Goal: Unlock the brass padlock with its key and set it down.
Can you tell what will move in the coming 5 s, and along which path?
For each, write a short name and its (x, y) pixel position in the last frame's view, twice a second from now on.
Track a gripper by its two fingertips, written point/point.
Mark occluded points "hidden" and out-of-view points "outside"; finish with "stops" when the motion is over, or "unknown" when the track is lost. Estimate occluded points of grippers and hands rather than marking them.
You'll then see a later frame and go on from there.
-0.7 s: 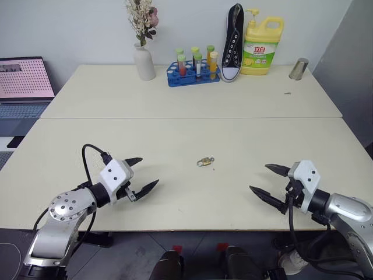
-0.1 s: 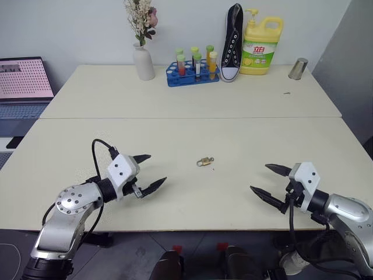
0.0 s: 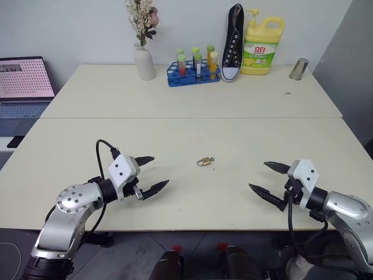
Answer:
brass padlock with key: (205, 162) (205, 162) (205, 162) (205, 162) (205, 166) (206, 171) stops
left gripper: (155, 158)/(170, 180) (178, 154)/(190, 175) (201, 151)/(211, 170) (208, 154)/(213, 166) (211, 161)/(212, 170) (213, 166)/(213, 176) stops
right gripper: (263, 163)/(248, 184) (256, 164)/(241, 185) (248, 166)/(233, 187) (247, 166)/(232, 187) (242, 164)/(228, 187) (232, 165)/(221, 189) (220, 167)/(213, 185) (213, 169)/(211, 175) (213, 170)/(212, 173) (211, 169)/(211, 171) (217, 162)/(213, 173)

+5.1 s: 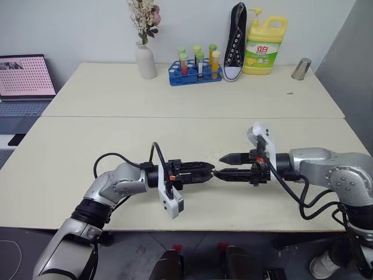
brass padlock with key: (207, 171) (207, 171) (207, 170) (207, 168) (207, 166) (207, 165) (205, 166) (205, 165) (207, 164) (208, 166) (209, 168)
left gripper: (215, 167)/(213, 176) (214, 166)/(212, 176) (213, 165)/(211, 176) (207, 160)/(205, 169) (195, 153)/(194, 157) (195, 154)/(194, 156) (202, 163)/(201, 166) (203, 165)/(203, 168) (205, 162)/(205, 164) (198, 162)/(199, 175) (191, 162)/(194, 186)
right gripper: (219, 160)/(213, 173) (213, 163)/(210, 173) (207, 166)/(207, 173) (207, 166)/(207, 172) (209, 165)/(208, 170) (209, 164)/(207, 169) (207, 164)/(206, 169) (207, 164)/(206, 169) (207, 163)/(206, 169) (209, 165)/(207, 170) (210, 167)/(208, 172)

